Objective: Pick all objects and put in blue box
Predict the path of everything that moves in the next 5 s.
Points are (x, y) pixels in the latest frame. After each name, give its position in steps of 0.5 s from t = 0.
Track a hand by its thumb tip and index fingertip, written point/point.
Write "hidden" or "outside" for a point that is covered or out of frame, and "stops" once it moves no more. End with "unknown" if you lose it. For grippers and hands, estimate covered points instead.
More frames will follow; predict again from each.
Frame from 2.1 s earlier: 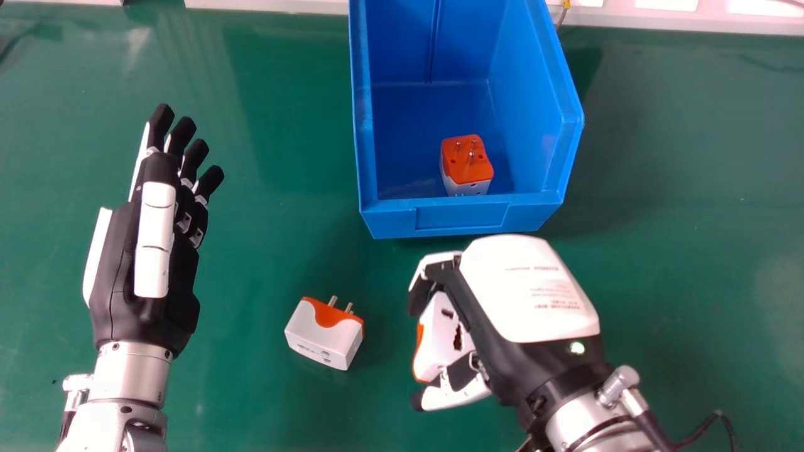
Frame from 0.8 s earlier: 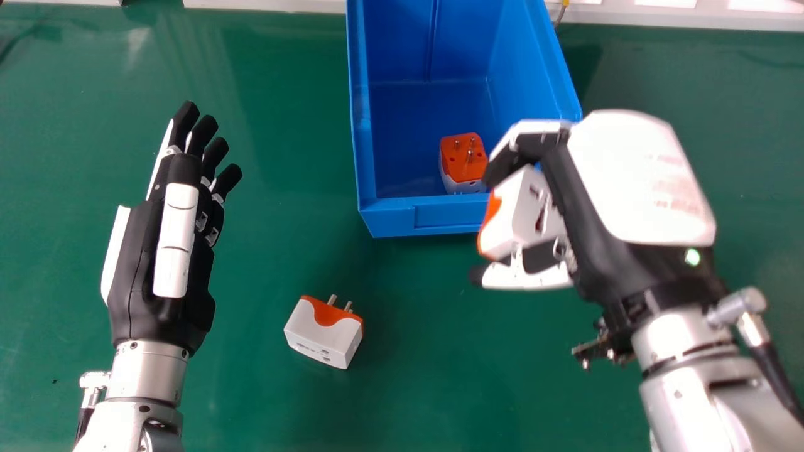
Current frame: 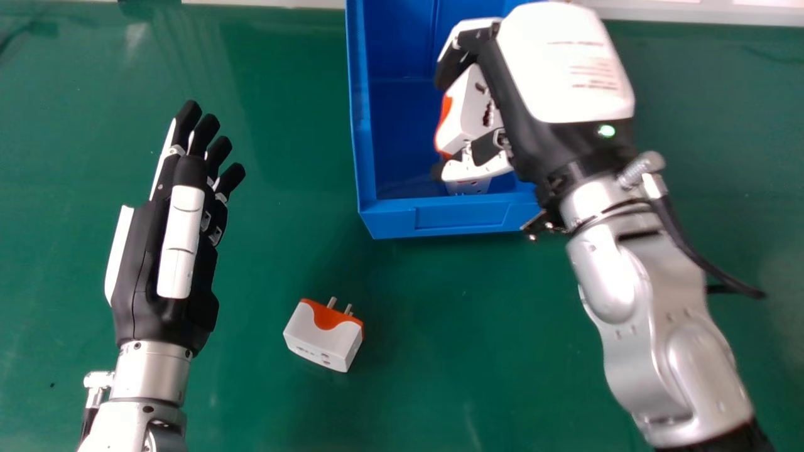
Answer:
white and orange plug adapter: (467, 116) (468, 127) (462, 132) (462, 139) (460, 144) (446, 144) (433, 157) stops
left robot hand: (191, 161)/(191, 105) (195, 164)/(191, 110) (197, 167)/(190, 112) (198, 168)/(191, 112) (199, 170)/(190, 115) (196, 169)/(186, 116) (190, 167)/(181, 115) (187, 168)/(179, 116) (184, 166)/(176, 115) stops
right robot hand: (437, 172)/(442, 83) (448, 178)/(441, 100) (448, 182)/(432, 105) (453, 184)/(434, 112) (462, 182)/(439, 108) (452, 180)/(428, 74) (432, 199)/(425, 48) (424, 273)/(456, 88) (427, 346)/(431, 137) (429, 419)/(406, 187) (388, 435)/(363, 214)

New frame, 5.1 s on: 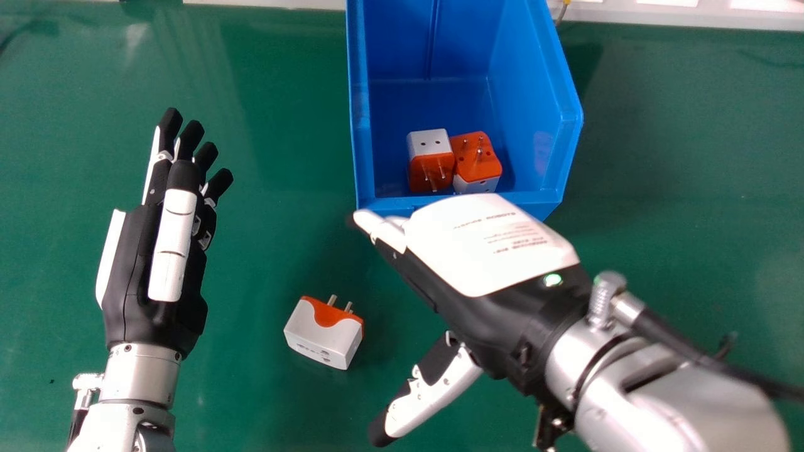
right robot hand: (378, 436)/(353, 218) (343, 449)/(309, 259) (332, 438)/(306, 251) (344, 430)/(312, 253) (355, 421)/(315, 253) (355, 411)/(305, 248) (339, 403)/(276, 247) (331, 395)/(267, 258) (329, 389)/(270, 278) (326, 383)/(273, 299) (320, 378)/(276, 305)

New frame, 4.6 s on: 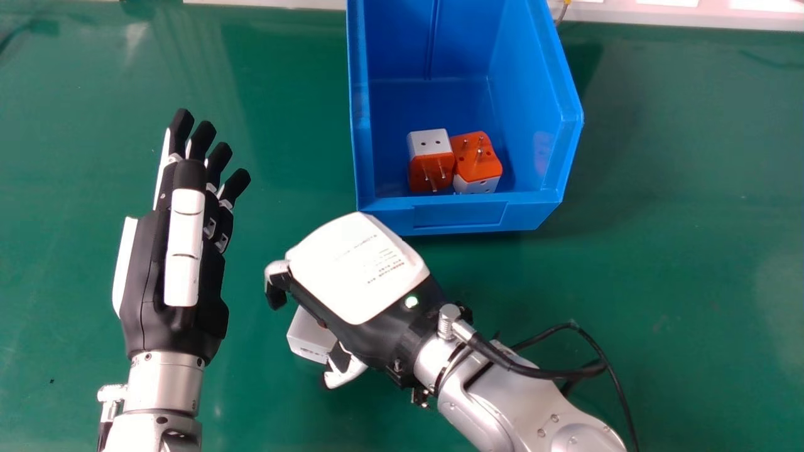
white and orange plug adapter: (324, 331) (324, 331) (324, 331) (327, 327) (330, 326) (329, 326) (330, 327) (330, 328) (334, 335) (338, 344) (342, 353)
right robot hand: (325, 382)/(274, 303) (318, 377)/(277, 306) (313, 372)/(280, 310) (321, 343)/(295, 301) (343, 368)/(296, 301) (349, 379)/(276, 276) (347, 379)/(267, 263) (345, 378)/(261, 255) (346, 390)/(264, 265) (349, 405)/(268, 279) (352, 419)/(273, 293)

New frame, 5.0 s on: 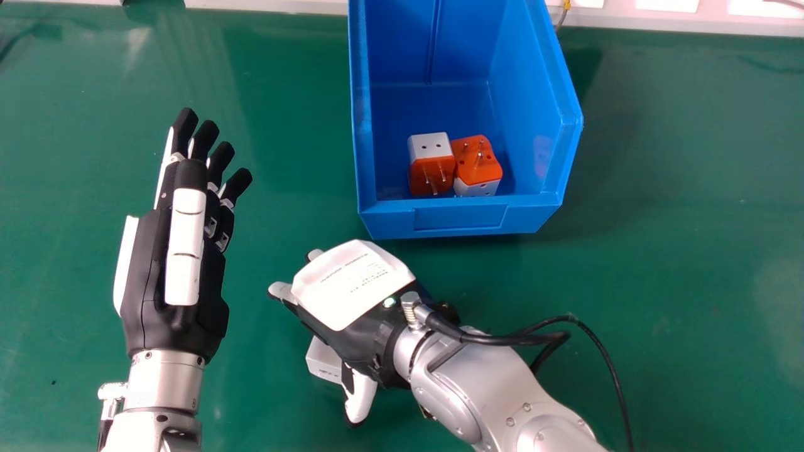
white and orange plug adapter: (342, 353) (333, 341) (331, 336) (332, 335) (332, 335) (331, 336) (331, 336) (331, 338) (332, 342) (335, 348) (333, 350)
right robot hand: (352, 419)/(273, 293) (372, 401)/(294, 262) (372, 394)/(291, 246) (362, 398)/(279, 248) (363, 420)/(282, 280) (361, 421)/(283, 291) (357, 414)/(282, 296) (346, 405)/(279, 301) (327, 395)/(277, 309) (328, 398)/(288, 320) (322, 401)/(288, 324)

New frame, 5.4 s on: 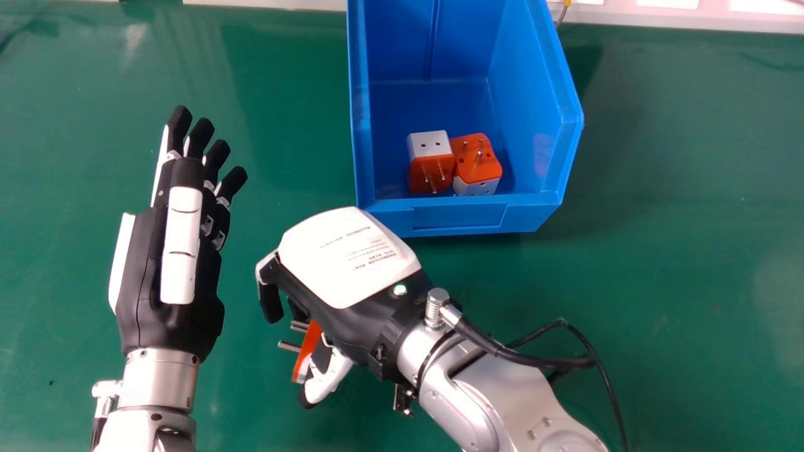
white and orange plug adapter: (431, 159) (431, 159) (431, 159) (431, 159) (431, 159) (431, 159) (430, 154) (428, 147) (427, 141) (426, 134) (425, 128)
white and orange plug adapter: (322, 349) (362, 331) (400, 294) (475, 226) (481, 162) (464, 142) (454, 137) (446, 136) (438, 136) (432, 142) (426, 148)
white and orange plug adapter: (476, 163) (476, 163) (476, 163) (476, 163) (476, 163) (476, 163) (475, 158) (474, 151) (472, 146) hidden hidden
right robot hand: (306, 401)/(273, 318) (349, 388)/(314, 296) (384, 357)/(353, 255) (452, 285)/(437, 186) (448, 218)/(450, 114) (435, 186)/(431, 100) (429, 177)/(421, 97) (424, 174)/(413, 98) (421, 172)/(405, 96) (419, 173)/(393, 80) (418, 173)/(381, 64)

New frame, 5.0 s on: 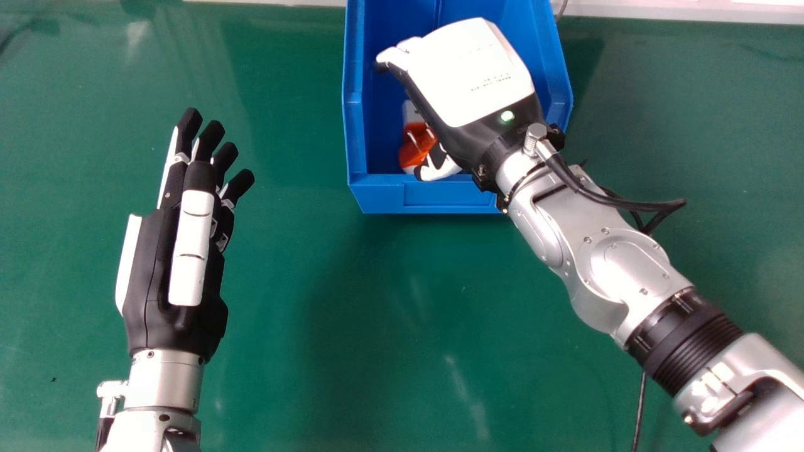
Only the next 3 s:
white and orange plug adapter: (425, 128) (423, 109) stops
left robot hand: (201, 166)/(192, 113) (203, 166)/(195, 112) (200, 169)/(193, 117) (202, 169)/(196, 117) (196, 171)/(191, 116) (191, 173)/(186, 116) (186, 175)/(182, 116)
right robot hand: (418, 173)/(381, 64) (418, 183)/(381, 41) (413, 202)/(450, 4) (450, 261)/(593, 46) (477, 265)/(606, 87) (504, 269)/(618, 128) (526, 272)/(628, 161)

